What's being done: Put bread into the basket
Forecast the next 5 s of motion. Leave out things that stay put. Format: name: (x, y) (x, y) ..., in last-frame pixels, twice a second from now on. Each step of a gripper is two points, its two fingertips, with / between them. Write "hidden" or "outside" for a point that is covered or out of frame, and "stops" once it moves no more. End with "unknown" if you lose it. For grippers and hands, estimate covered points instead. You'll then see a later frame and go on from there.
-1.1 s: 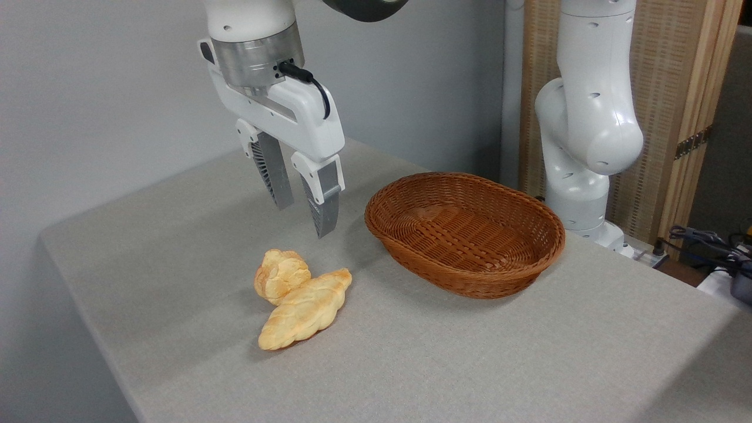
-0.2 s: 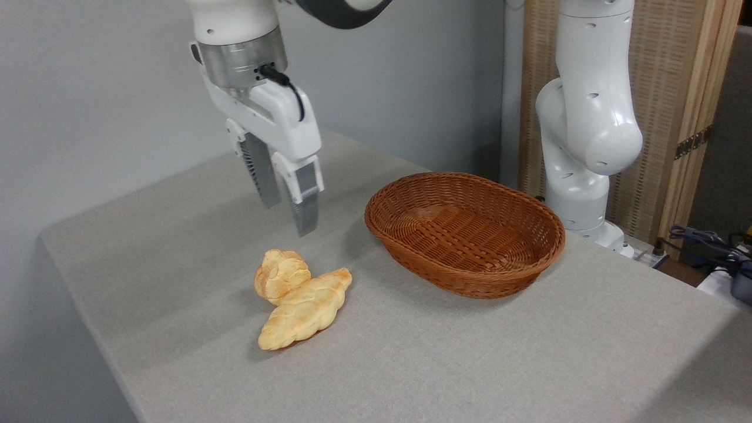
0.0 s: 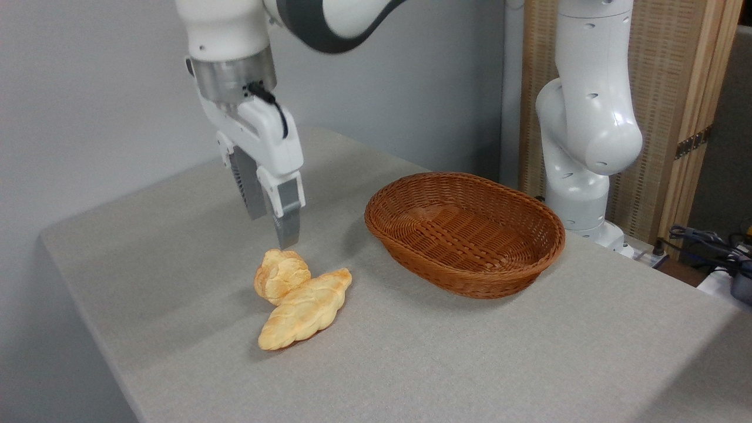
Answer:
round bread roll: (282, 277) (282, 277) (282, 277) (282, 277) (282, 277) (282, 277) (280, 275) (282, 264) (305, 225) (362, 188) (402, 190)
robot gripper: (289, 246)/(256, 216) (281, 262)/(254, 231) (283, 271)/(258, 242) (285, 276)/(262, 249) (285, 280)/(266, 254) (283, 278)/(269, 259) (282, 276)/(270, 261) (282, 262)/(274, 250) (305, 223)/(295, 212) (361, 187)/(348, 177) (400, 183)/(388, 174)

